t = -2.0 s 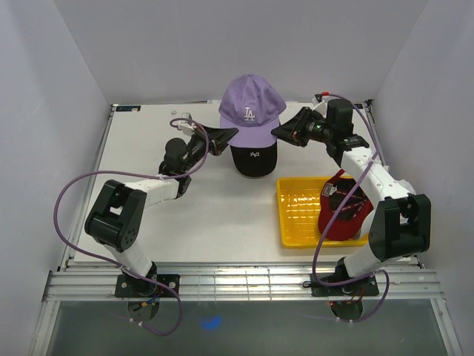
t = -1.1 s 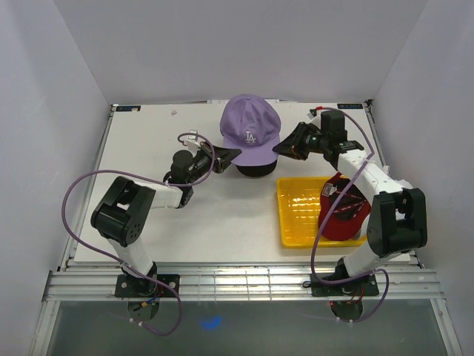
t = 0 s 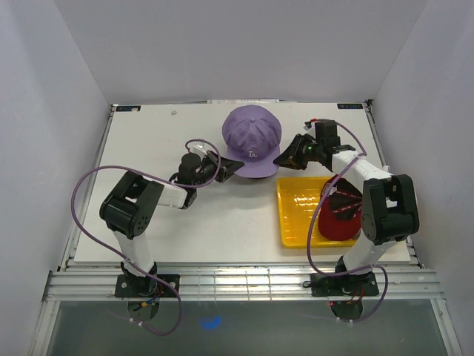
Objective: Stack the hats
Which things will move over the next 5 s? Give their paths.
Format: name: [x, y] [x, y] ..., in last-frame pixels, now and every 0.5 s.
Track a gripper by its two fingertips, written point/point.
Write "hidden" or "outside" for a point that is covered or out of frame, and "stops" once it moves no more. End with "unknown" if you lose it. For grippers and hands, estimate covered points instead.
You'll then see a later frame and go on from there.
purple cap: [252, 140] [248, 143] [247, 140] [247, 140] [247, 140] [246, 140] [244, 138] stops
robot's left gripper: [244, 166]/[244, 166] [247, 191]/[251, 185] [245, 202]/[250, 196] [244, 196]/[249, 191] [245, 169]/[252, 165] [245, 156]/[252, 151] [237, 151]/[244, 146] [237, 155]/[244, 151] [233, 149]/[242, 144] [253, 144]/[262, 141] [299, 191]/[310, 193]
robot's right gripper: [276, 162]/[277, 163] [279, 154]/[281, 155] [281, 152]/[284, 154] [280, 151]/[289, 157] [275, 151]/[285, 157] [272, 153]/[283, 159] [267, 159]/[279, 164] [268, 160]/[280, 165] [275, 151]/[287, 156] [299, 121]/[312, 128] [314, 127]/[326, 133]

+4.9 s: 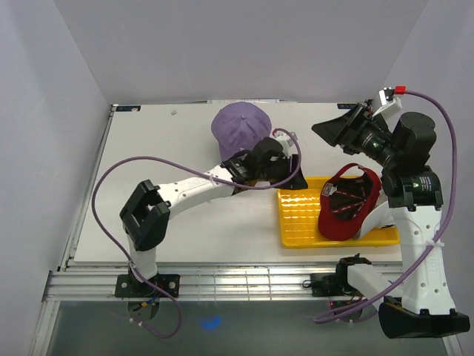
red cap: [348, 203] [348, 203] [348, 203] [348, 203] [348, 202] [349, 200] [349, 196] [350, 193] [348, 193] [342, 196] [338, 199]
robot's left gripper: [295, 183]/[306, 185] [311, 215]/[322, 221] [331, 222]/[344, 231] [342, 227]/[354, 238] [345, 226]/[358, 237] [342, 229]/[352, 238] [344, 225]/[345, 227] [338, 221]/[339, 222] [331, 212]/[332, 213] [320, 215]/[321, 216] [316, 221]/[316, 221]
robot's right gripper: [314, 125]/[326, 131] [313, 137]/[326, 143] [316, 140]/[331, 146] [316, 141]/[331, 148] [316, 141]/[331, 148] [316, 142]/[331, 148] [316, 142]/[331, 148] [316, 144]/[331, 149] stops

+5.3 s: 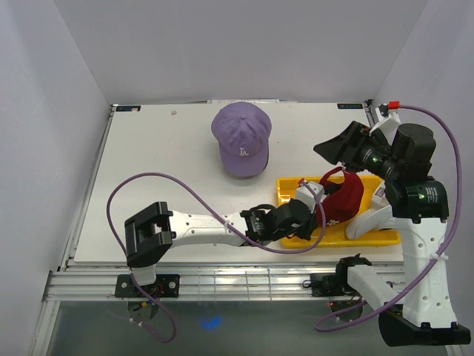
robot's left gripper: [316, 223]/[317, 223] [307, 227]/[314, 231] [307, 226]/[316, 234] [316, 235]/[325, 246] [317, 233]/[326, 244] [320, 229]/[330, 242] [322, 220]/[333, 235] [316, 224]/[326, 238] [320, 223]/[325, 231] [315, 229]/[318, 233] [317, 227]/[317, 227]

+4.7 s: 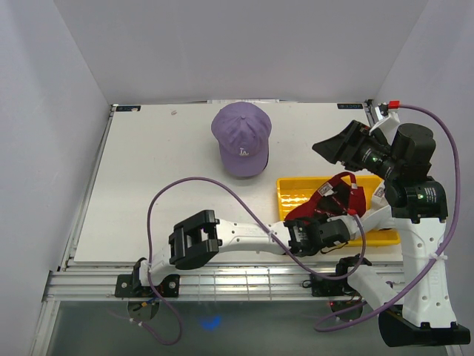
red cap: [330, 205] [333, 197] [322, 172] [298, 123] [277, 94] [262, 78] [254, 77] [247, 80] [242, 86] [241, 95] [240, 108]
robot's left gripper: [317, 229]/[317, 229] [316, 217]/[316, 217] [314, 196]/[314, 196] [291, 132]/[291, 132] [268, 94]/[268, 94] [249, 89]/[249, 89] [239, 88]/[239, 88] [233, 90]/[233, 90] [228, 100]/[228, 100] [227, 109]/[227, 109] [227, 122]/[227, 122]
robot's right gripper: [314, 145]/[329, 150] [314, 143]/[329, 148] [317, 132]/[332, 136] [320, 108]/[332, 114] [305, 98]/[311, 108] [292, 101]/[296, 111] [275, 102]/[280, 112] [262, 105]/[266, 116] [261, 108]/[263, 114] [261, 116]/[262, 120] [259, 130]/[261, 133]

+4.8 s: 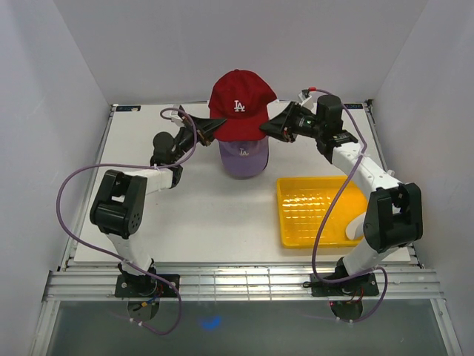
red cap: [241, 105] [240, 113] [239, 121] [240, 123] [242, 118] [243, 116] [242, 128] [241, 134] [241, 137] [241, 139] [240, 143]
robot's left gripper: [227, 120]/[227, 120] [227, 130]/[227, 130] [228, 138]/[228, 138] [230, 143]/[230, 143] [233, 129]/[233, 129] [231, 134]/[231, 134] [230, 148]/[230, 148] [230, 154]/[230, 154] [231, 159]/[231, 159] [230, 161]/[230, 161] [228, 171]/[230, 167]
robot's right gripper: [260, 127]/[261, 130] [260, 135]/[262, 138] [261, 143]/[263, 146] [263, 148]/[265, 151] [266, 137]/[268, 140] [265, 140]/[267, 142] [264, 152]/[267, 154] [265, 158]/[267, 160] [265, 163]/[267, 164] stops

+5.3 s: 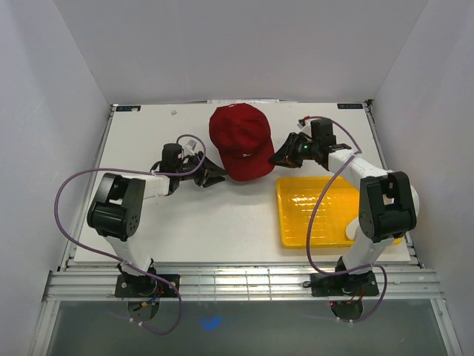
robot's left gripper: [225, 178]/[228, 173] [224, 180]/[227, 174] [222, 171]/[226, 166] [226, 154]/[231, 150] [289, 163]/[296, 164] [341, 196]/[350, 202] [352, 201]/[361, 210] [365, 200]/[374, 209] [362, 212]/[370, 222] [361, 216]/[366, 222] [362, 218]/[362, 218]
robot's right gripper: [270, 161]/[272, 162] [272, 161]/[278, 166] [273, 157]/[281, 163] [288, 136]/[297, 142] [323, 118]/[335, 123] [316, 123]/[327, 130] [294, 130]/[305, 135] stops

